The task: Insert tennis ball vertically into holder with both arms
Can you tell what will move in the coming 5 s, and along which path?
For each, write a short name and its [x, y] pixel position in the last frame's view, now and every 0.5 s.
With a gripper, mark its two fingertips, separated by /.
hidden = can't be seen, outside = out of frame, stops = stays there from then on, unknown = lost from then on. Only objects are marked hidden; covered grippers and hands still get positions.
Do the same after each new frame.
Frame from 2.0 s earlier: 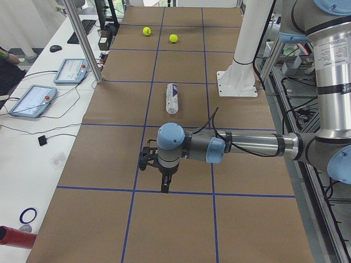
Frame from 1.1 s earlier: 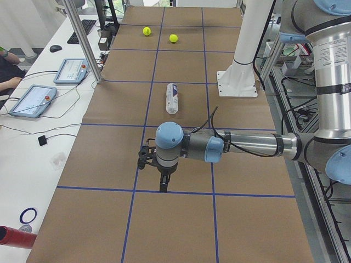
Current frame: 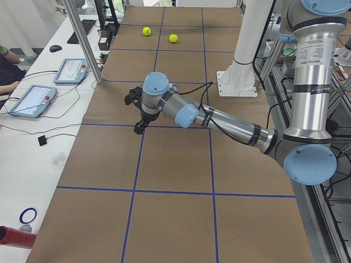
clear tennis ball can: [172, 98] [172, 98] [172, 98] [172, 98] [172, 98] [172, 98] [172, 98] [172, 98] [172, 97] [173, 96] [170, 80]
robot's left gripper: [141, 133]/[153, 120] [145, 98]/[159, 90] [156, 78]/[170, 73] [159, 74]/[173, 71] [161, 79]/[174, 78] [165, 83]/[178, 82] [166, 84]/[179, 84] [166, 87]/[178, 87] [167, 88]/[179, 88] [168, 87]/[178, 87] [165, 70]/[175, 70]

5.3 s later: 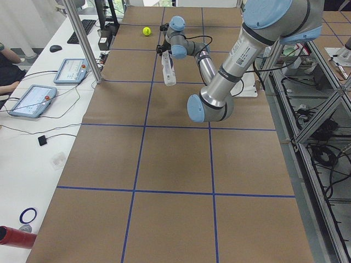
clear tennis ball can: [168, 68] [161, 59] [155, 55] [156, 62] [157, 68] [159, 72] [161, 73] [163, 74] stops
robot's left gripper: [161, 56]/[171, 55] [152, 38]/[162, 35] [145, 39]/[153, 34] [148, 53]/[156, 47] [150, 58]/[159, 52] [153, 64]/[162, 59] [155, 65]/[164, 59] [155, 66]/[165, 59] [156, 61]/[167, 54] [161, 61]/[172, 54] [167, 80]/[179, 73]

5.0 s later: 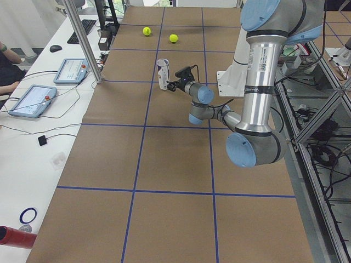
yellow tennis ball: [173, 38] [173, 38] [173, 38] [173, 38] [173, 38] [173, 38] [173, 37] [171, 35] [165, 34] [159, 32] [156, 32]
robot's left gripper: [167, 80]/[179, 73] [169, 97]/[180, 90] [169, 98]/[180, 91] [169, 96]/[180, 89] [169, 95]/[180, 88] [168, 94]/[179, 87] [168, 94]/[179, 87] [168, 94]/[178, 87] [165, 92]/[176, 84] [164, 87]/[174, 80] [164, 85]/[174, 78]
robot's right gripper: [171, 6]/[171, 2] [171, 18]/[171, 14] [172, 34]/[172, 29] [173, 38]/[173, 33] [173, 41]/[172, 36] [174, 42]/[173, 37] [174, 41]/[173, 37] [171, 37]/[171, 34] [163, 32]/[163, 30] [156, 32]/[157, 31] [155, 34]/[156, 33]

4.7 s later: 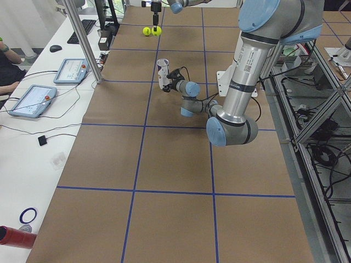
yellow tennis ball: [156, 31] [156, 32] [156, 33] [157, 34] [157, 34] [157, 35] [157, 35] [158, 37] [159, 38] [161, 43] [163, 48]
robot's left gripper: [164, 86]/[174, 79] [164, 84]/[174, 78] [164, 83]/[174, 77] [162, 81]/[172, 76] [161, 80]/[171, 75] [160, 79]/[170, 74] [158, 79]/[167, 74] stops
robot's right gripper: [155, 33]/[156, 32] [155, 35]/[156, 34] [155, 35]/[156, 34] [155, 35]/[156, 35] [155, 36]/[156, 35] [155, 36]/[157, 35] [155, 36]/[157, 36] [156, 37]/[158, 37] [157, 39]/[159, 39] [159, 43]/[161, 43] [162, 50]/[164, 50]

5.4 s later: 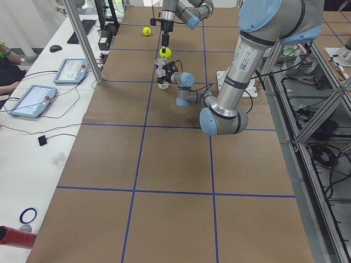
yellow tennis ball: [165, 53] [163, 54] [161, 55] [160, 57] [161, 60] [161, 62] [161, 63] [161, 64] [162, 71] [163, 82] [163, 85]
robot's right gripper: [163, 54]/[165, 54] [161, 55]/[163, 55] [159, 56]/[161, 56] [158, 57]/[160, 56] [158, 56]/[160, 55] [155, 52]/[157, 52] [154, 52]/[154, 52] [160, 61]/[160, 61] [161, 63]/[161, 63] [157, 57]/[157, 57] [147, 44]/[149, 44]

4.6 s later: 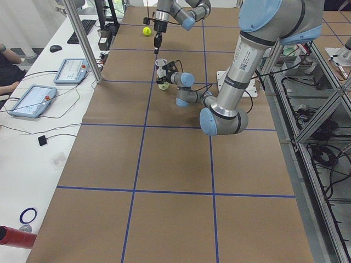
yellow tennis ball: [146, 31] [146, 31] [146, 31] [146, 31] [146, 31] [146, 31] [146, 31] [146, 32] [146, 32] [141, 33] [136, 34]
robot's right gripper: [156, 55]/[156, 55] [145, 41]/[148, 41] [139, 25]/[140, 24] [145, 24]/[144, 20] [147, 24]/[145, 20] [147, 29]/[144, 24] [148, 33]/[145, 28] [149, 35]/[146, 29] [147, 34]/[145, 30] [138, 29]/[136, 26] [134, 35]/[136, 33]

